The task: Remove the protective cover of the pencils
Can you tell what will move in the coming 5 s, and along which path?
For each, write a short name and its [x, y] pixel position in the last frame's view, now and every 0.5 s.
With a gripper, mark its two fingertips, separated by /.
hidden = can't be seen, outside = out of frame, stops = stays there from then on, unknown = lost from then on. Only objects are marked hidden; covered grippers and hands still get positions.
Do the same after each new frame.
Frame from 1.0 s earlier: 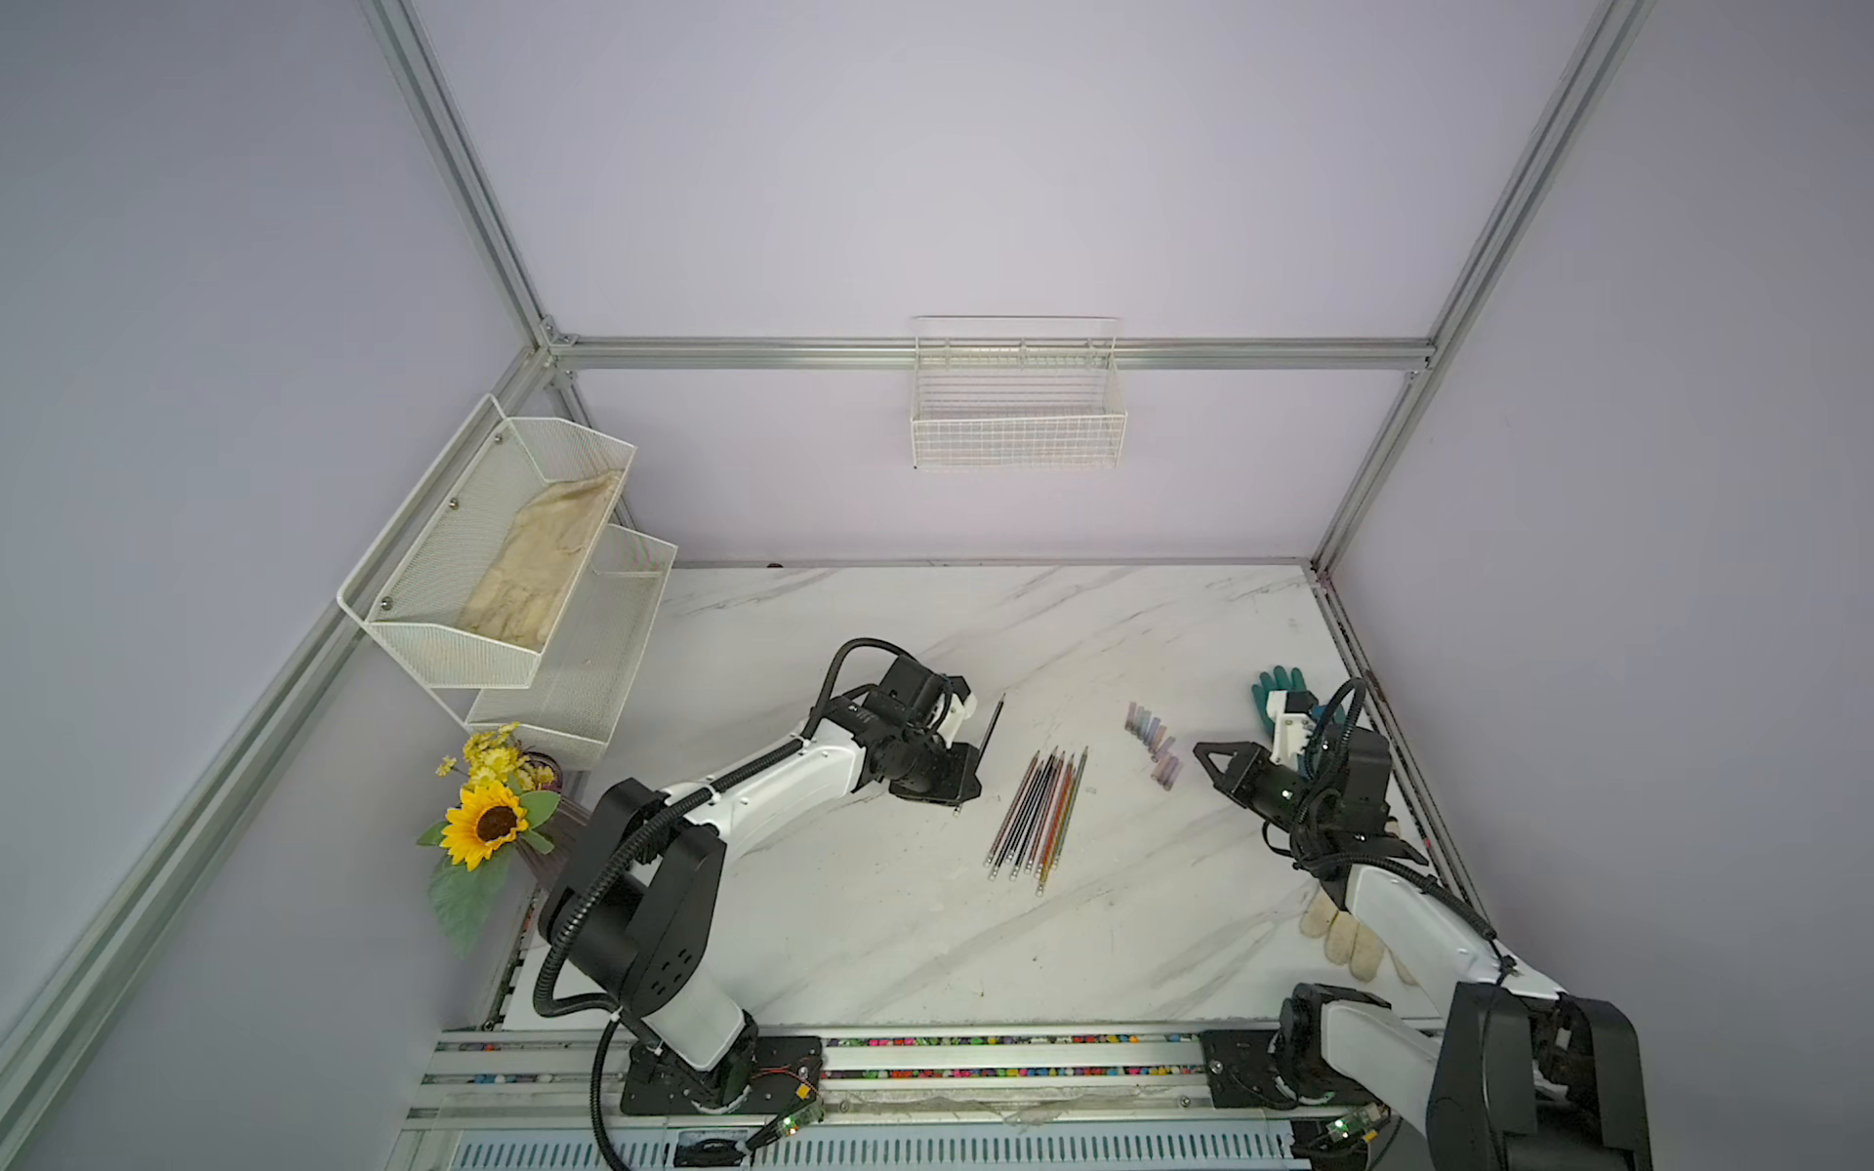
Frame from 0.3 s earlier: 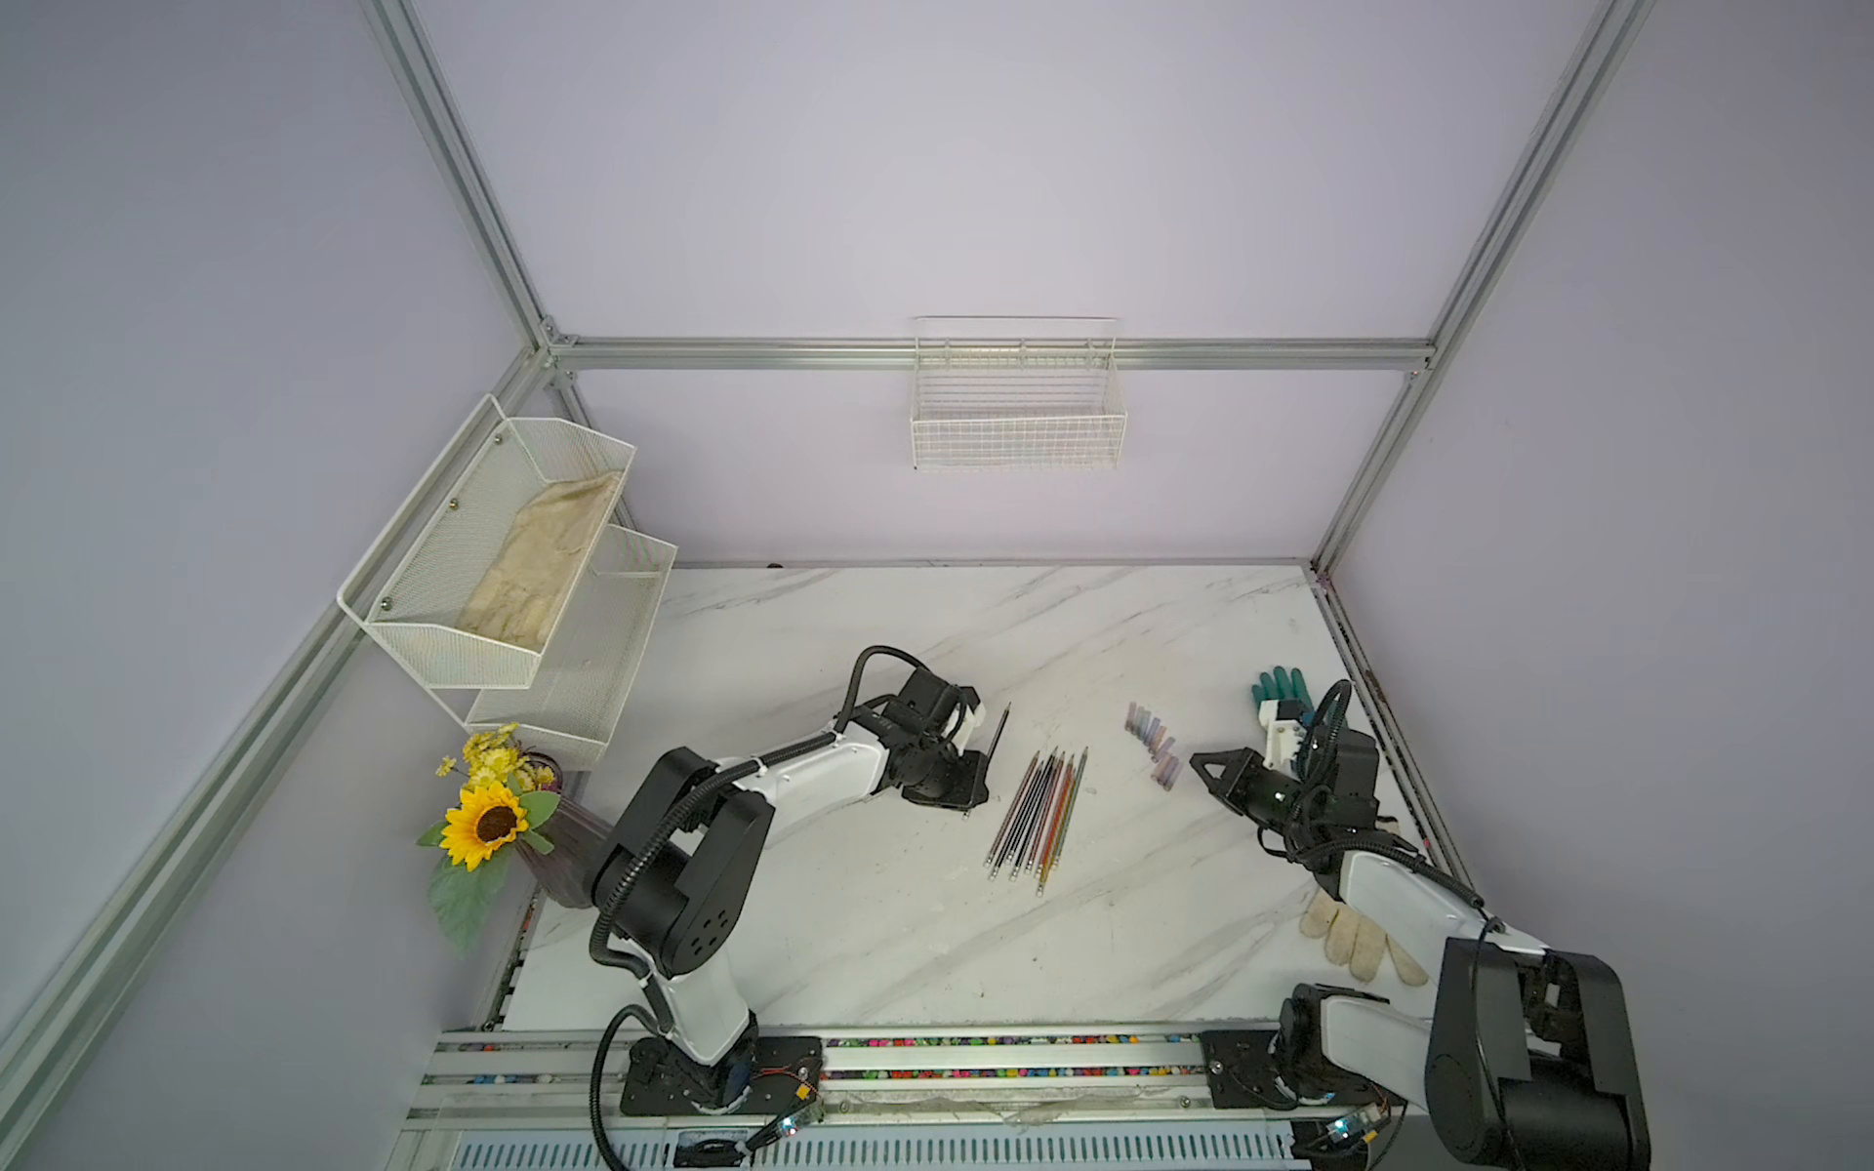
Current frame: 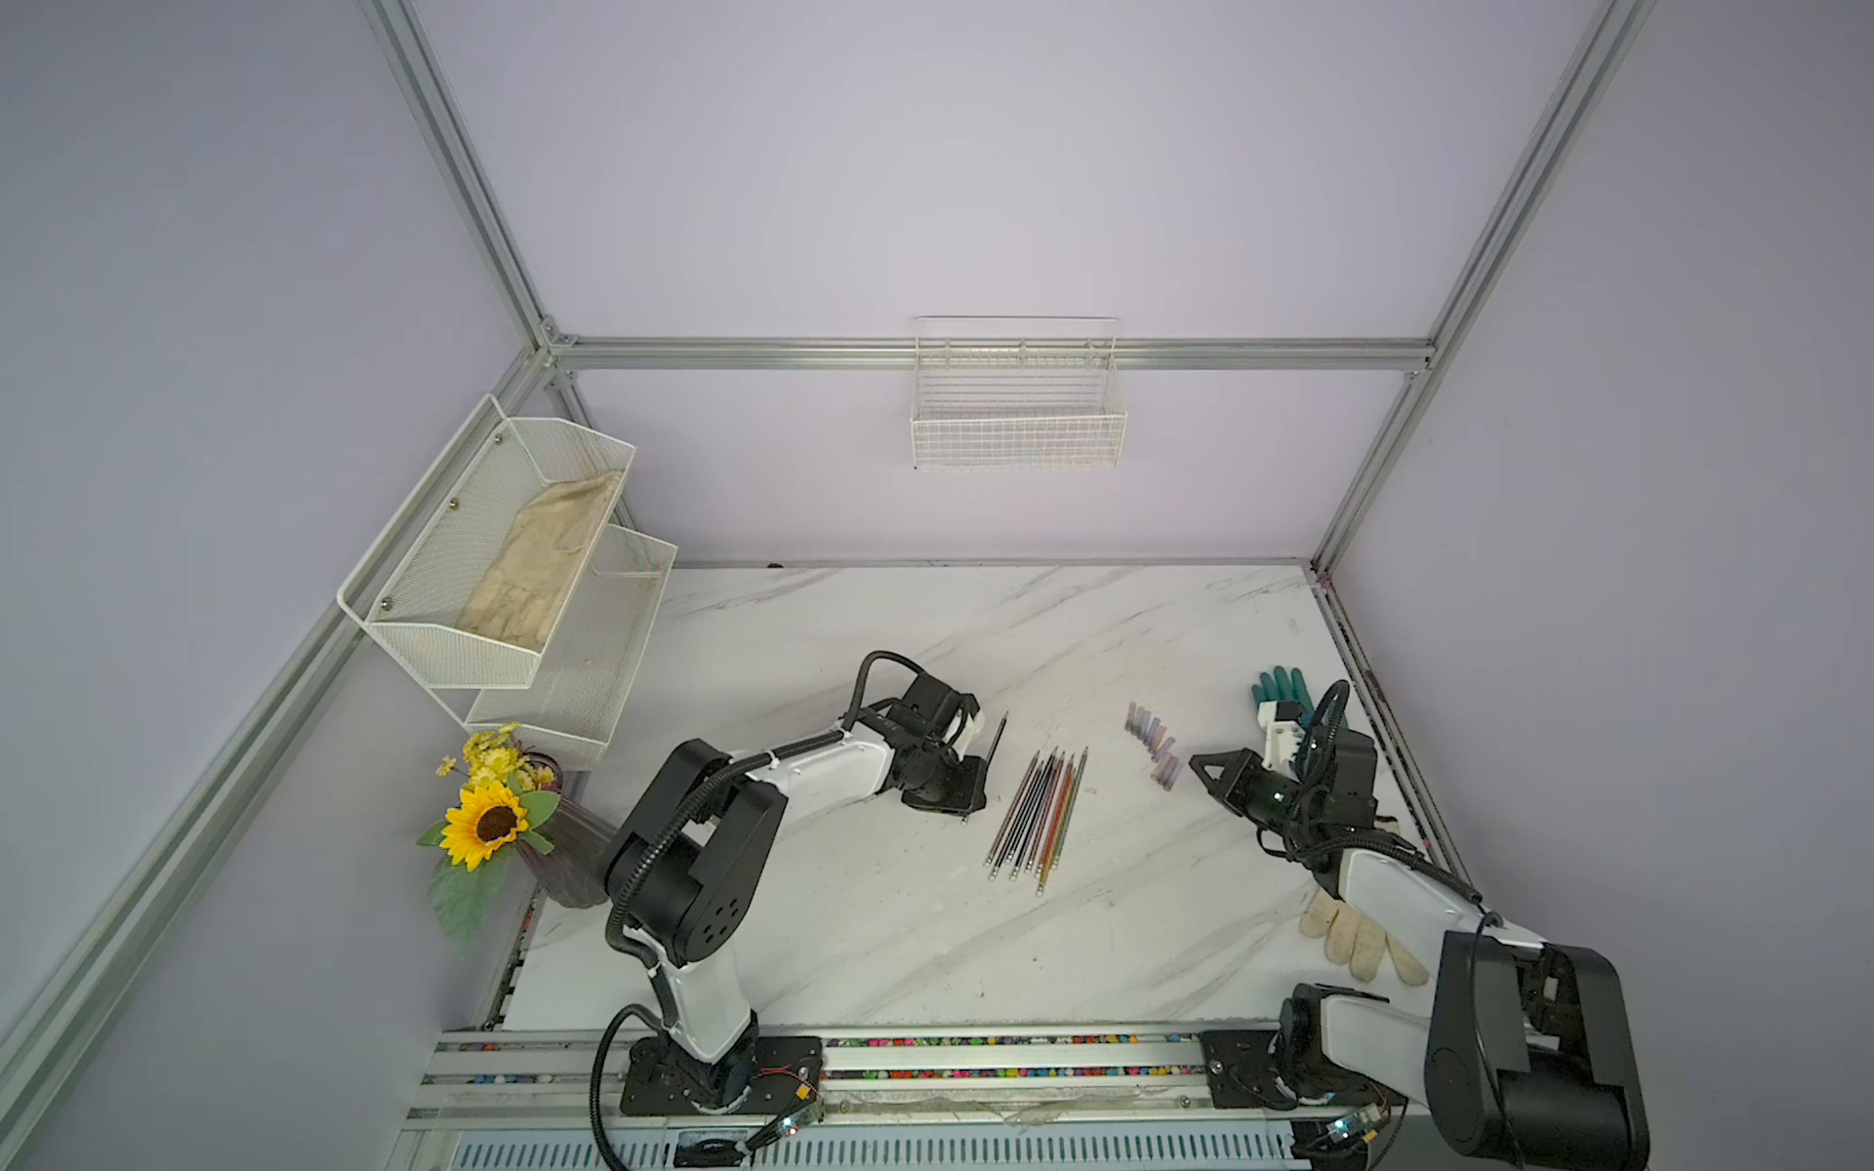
translucent pencil cap: [1189, 761] [1189, 764] [1189, 760] [1154, 766] [1140, 774] [1144, 782] [1147, 785] [1169, 782] stops
robot's left gripper: [981, 803]/[983, 803] [976, 808]/[982, 808] [972, 811]/[980, 812] [966, 782]/[976, 784] [964, 762]/[976, 765] [967, 763]/[979, 767] [968, 764]/[980, 767] [968, 761]/[980, 765] [880, 696]/[946, 716] [807, 696]/[888, 721] [789, 695]/[869, 718]
robot's right gripper: [1193, 761]/[1194, 762] [1191, 765]/[1192, 766] [1191, 765]/[1193, 766] [1148, 759]/[1149, 759] [1143, 767]/[1145, 768] [1142, 776]/[1144, 777] [1148, 777]/[1150, 777] [1149, 760]/[1150, 761] [1221, 663]/[1241, 668] [1244, 657]/[1314, 679] [1212, 686]/[1287, 697]

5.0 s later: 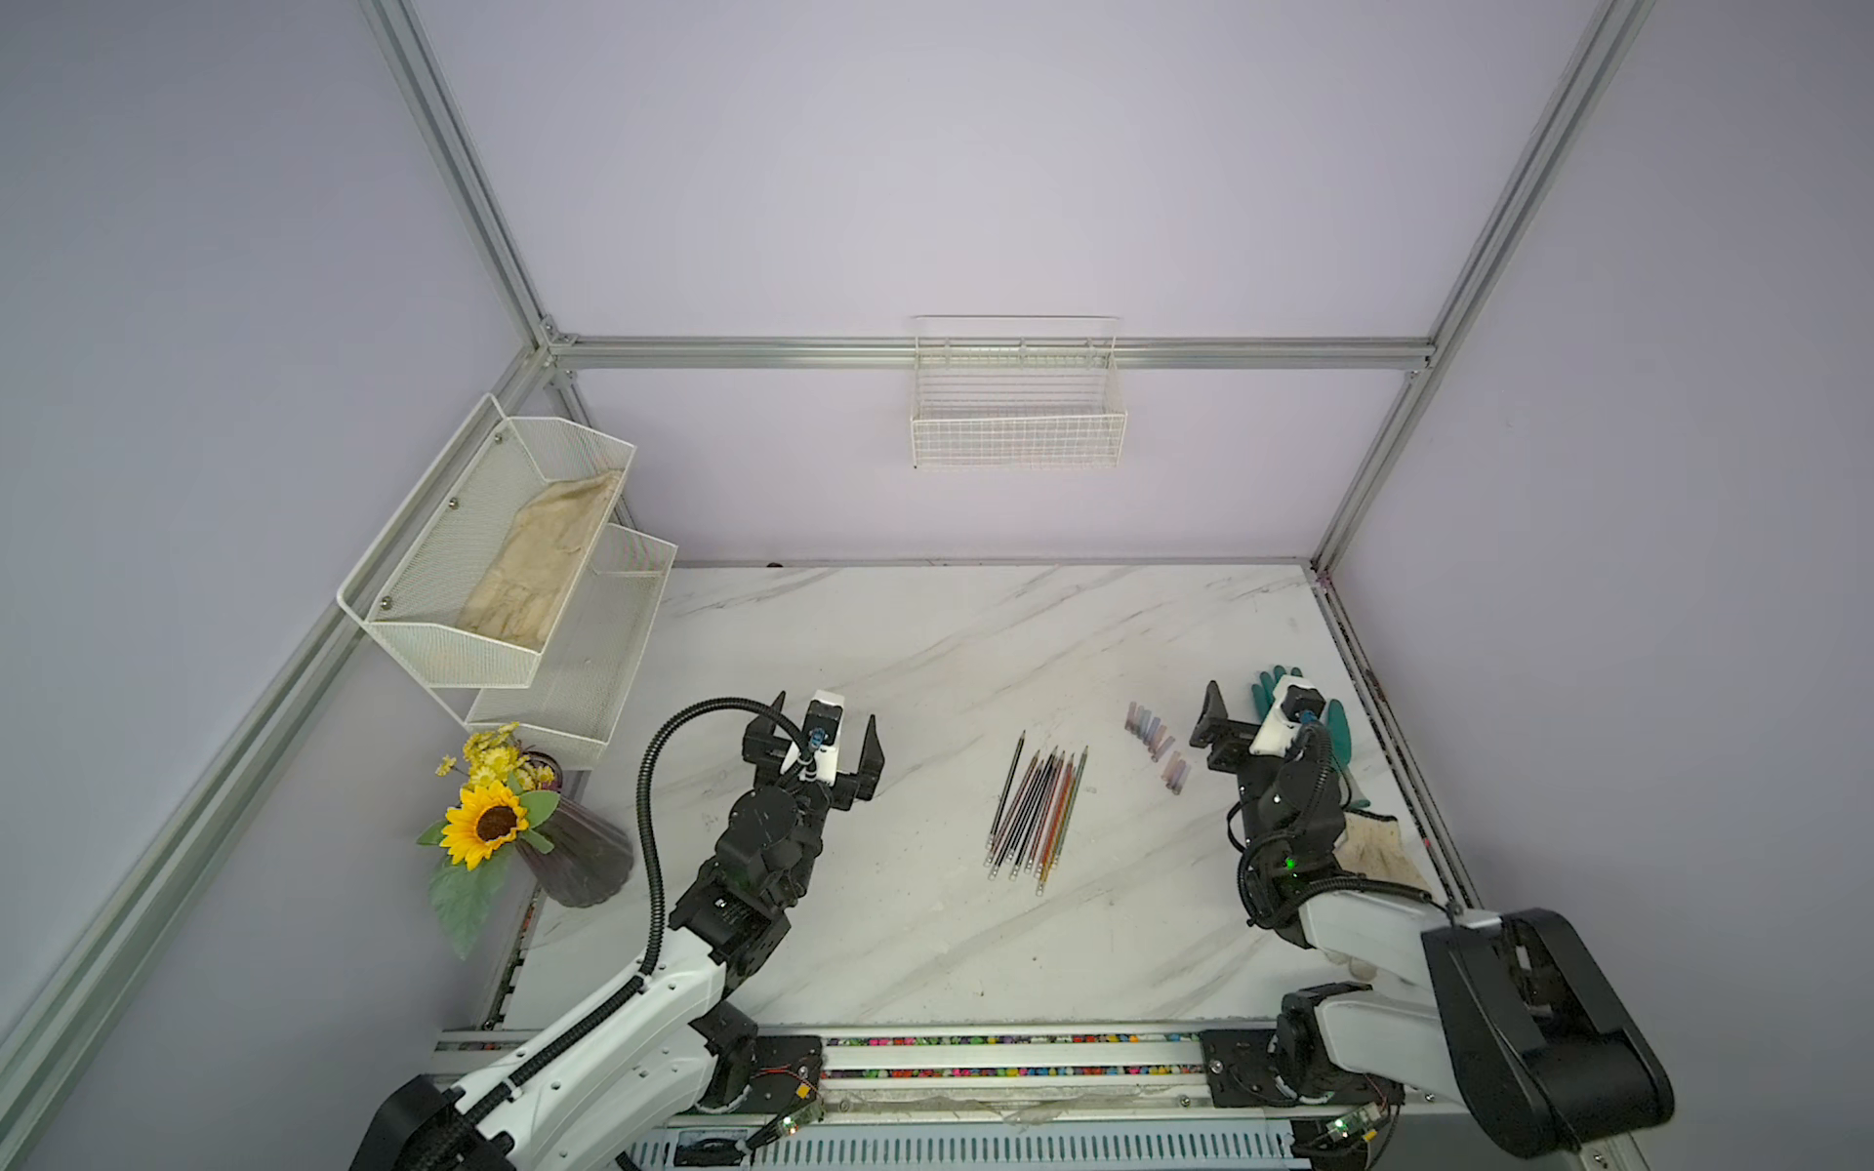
robot's left gripper: [787, 694]/[868, 716] [768, 693]/[846, 710] [731, 729]/[804, 733] [715, 727]/[784, 725] [742, 717]/[808, 724] stops

